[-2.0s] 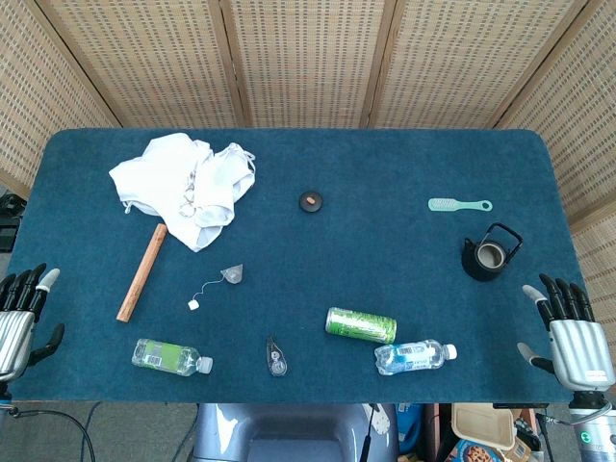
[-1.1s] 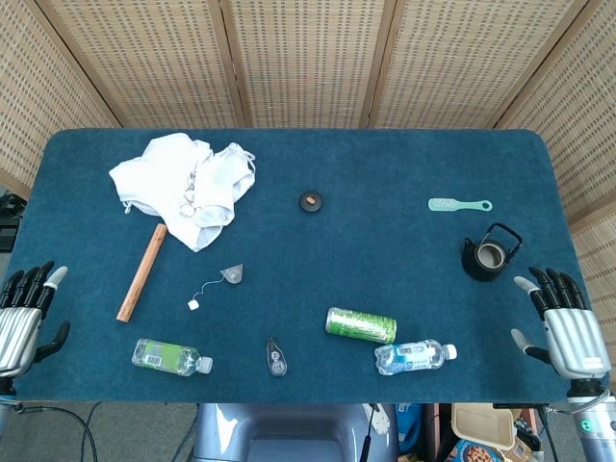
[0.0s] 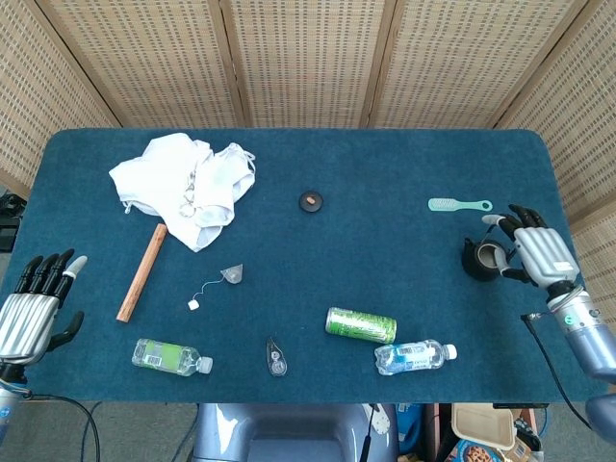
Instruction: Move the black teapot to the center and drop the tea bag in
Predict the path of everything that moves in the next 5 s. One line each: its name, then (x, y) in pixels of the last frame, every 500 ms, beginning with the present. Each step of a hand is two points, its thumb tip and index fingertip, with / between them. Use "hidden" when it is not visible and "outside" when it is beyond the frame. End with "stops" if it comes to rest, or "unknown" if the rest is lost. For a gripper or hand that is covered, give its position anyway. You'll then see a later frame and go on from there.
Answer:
black teapot: (488, 255) (488, 255) (488, 255) (488, 255) (488, 255) (488, 255) (485, 258) (478, 265) (474, 268) stops
right robot hand: (498, 250)/(483, 218) (509, 242)/(498, 215) (516, 239)/(506, 214) (518, 240)/(509, 217) (518, 241)/(510, 220) (516, 242)/(509, 224) (513, 242)/(507, 228) (504, 245)/(496, 232) (491, 253)/(481, 240) (487, 271)/(476, 259) (475, 286)/(480, 263)

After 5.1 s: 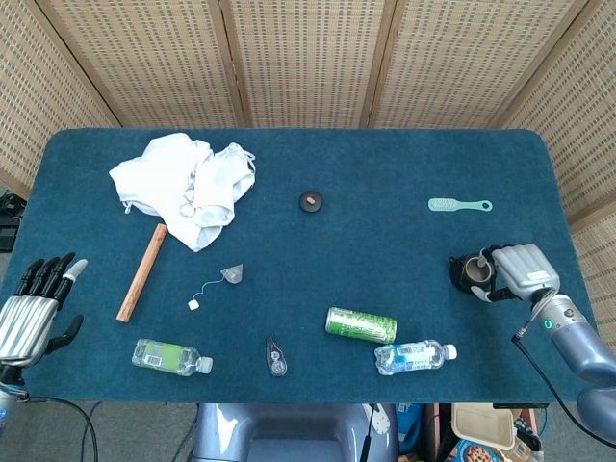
black teapot: (474, 272) (474, 272) (474, 272) (474, 272) (474, 272) (473, 273) (472, 274) (462, 279) (434, 290) (400, 289) (361, 275)
right robot hand: (473, 288)/(480, 263) (467, 297)/(478, 272) (464, 302)/(477, 276) (462, 305)/(474, 282) (461, 309)/(473, 285) (458, 311)/(472, 292) (455, 312)/(473, 302) (450, 300)/(469, 295) (434, 294)/(448, 290) (401, 296)/(418, 290) (363, 285)/(379, 280)

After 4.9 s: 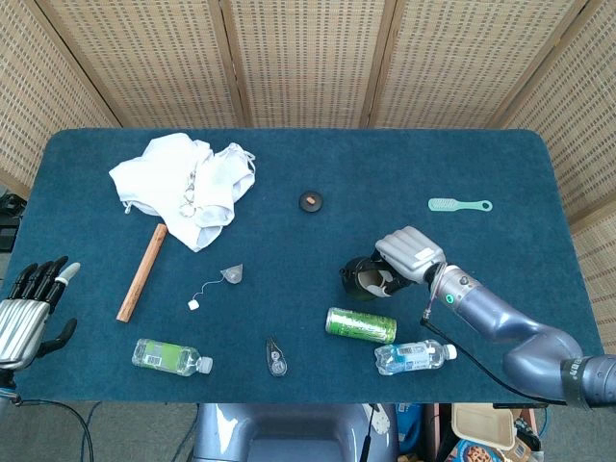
black teapot: (365, 276) (346, 268) (323, 268) (311, 271) (300, 274) (295, 275) stops
left robot hand: (74, 320)/(79, 264) (73, 320)/(77, 265) (69, 321)/(73, 267) (63, 324)/(66, 270) (58, 327)/(59, 273) (55, 329)/(56, 274) (58, 328)/(60, 274) (60, 328)/(62, 273) (59, 328)/(61, 273) (65, 325)/(70, 271) (81, 318)/(97, 266)
right robot hand: (368, 287)/(384, 282) (346, 276)/(361, 271) (322, 274)/(338, 267) (309, 278)/(323, 269) (297, 283)/(309, 273) (293, 287)/(303, 276) (295, 282)/(294, 258) (296, 272)/(291, 242) (309, 258)/(302, 227) (336, 245)/(324, 212) (374, 238)/(361, 201)

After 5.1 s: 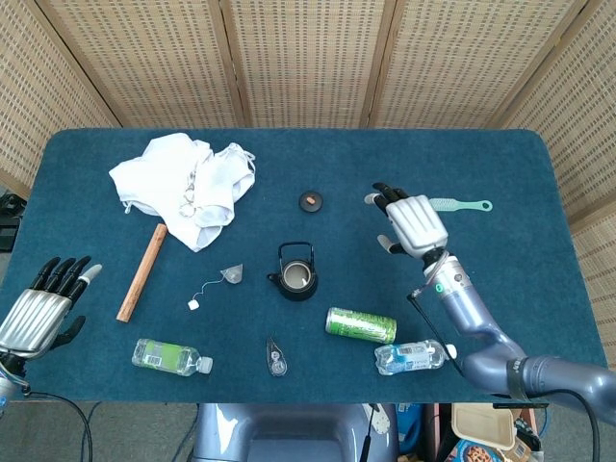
left robot hand: (83, 317)/(100, 266) (106, 312)/(135, 267) (142, 318)/(175, 285) (171, 316)/(191, 296) (183, 314)/(195, 297) (188, 312)/(196, 297) (188, 314)/(194, 299) (189, 314)/(194, 301) (191, 311)/(195, 301) (192, 308)/(195, 302) (195, 306)/(197, 303)
right robot hand: (379, 237)/(366, 199) (419, 257)/(411, 216) (444, 273)/(439, 232) (456, 280)/(451, 240) (458, 282)/(453, 242) (461, 284)/(457, 244) (463, 285)/(459, 246) (466, 287)/(461, 248) (468, 290)/(463, 251) (470, 292)/(466, 252) (471, 293)/(468, 253)

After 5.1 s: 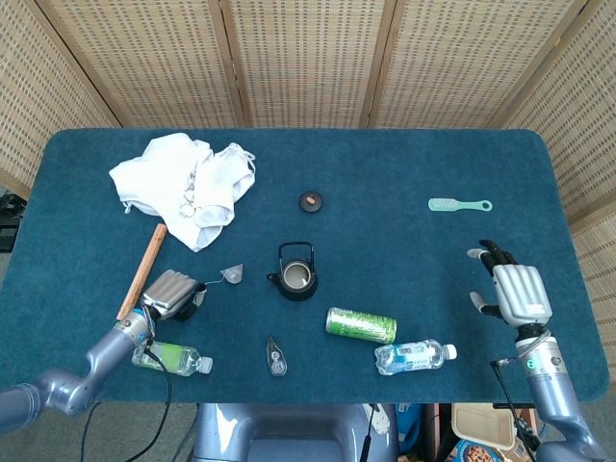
pyramid tea bag with string and tag: (226, 279) (226, 279) (227, 277) (229, 274) (225, 287) (249, 277) (272, 274) (285, 277) (274, 281) (281, 276) (295, 269)
left robot hand: (196, 306)/(197, 303) (198, 304)/(199, 301) (199, 293)/(201, 290) (203, 277)/(206, 274) (216, 266)/(218, 263) (236, 256)/(239, 253) (258, 256)/(261, 253) (276, 258)/(279, 255) (281, 257)/(284, 254) (290, 249)/(293, 246) (295, 242)/(298, 239)
right robot hand: (472, 294)/(469, 253) (471, 293)/(467, 253) (470, 292)/(466, 252) (468, 292)/(465, 251) (469, 291)/(468, 250) (472, 294)/(471, 253) (477, 295)/(477, 254) (482, 296)/(484, 254) (485, 297)/(487, 255) stops

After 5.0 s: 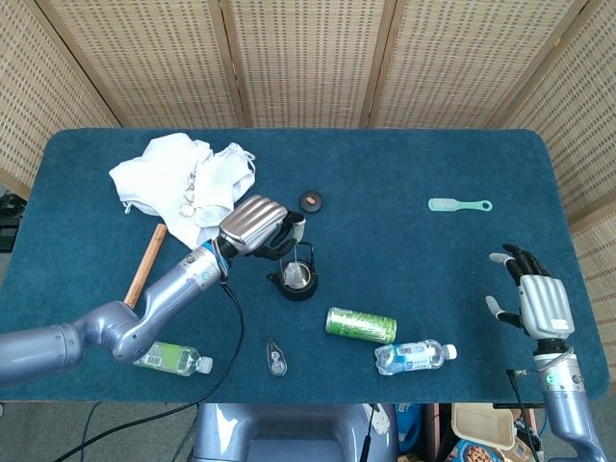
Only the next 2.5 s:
pyramid tea bag with string and tag: (295, 269) (296, 273) (294, 275) (290, 278) stops
left robot hand: (295, 242)/(298, 239) (288, 258)/(292, 254) (270, 275)/(273, 272) (249, 289)/(257, 283) (230, 309)/(252, 285) (193, 307)/(214, 258)

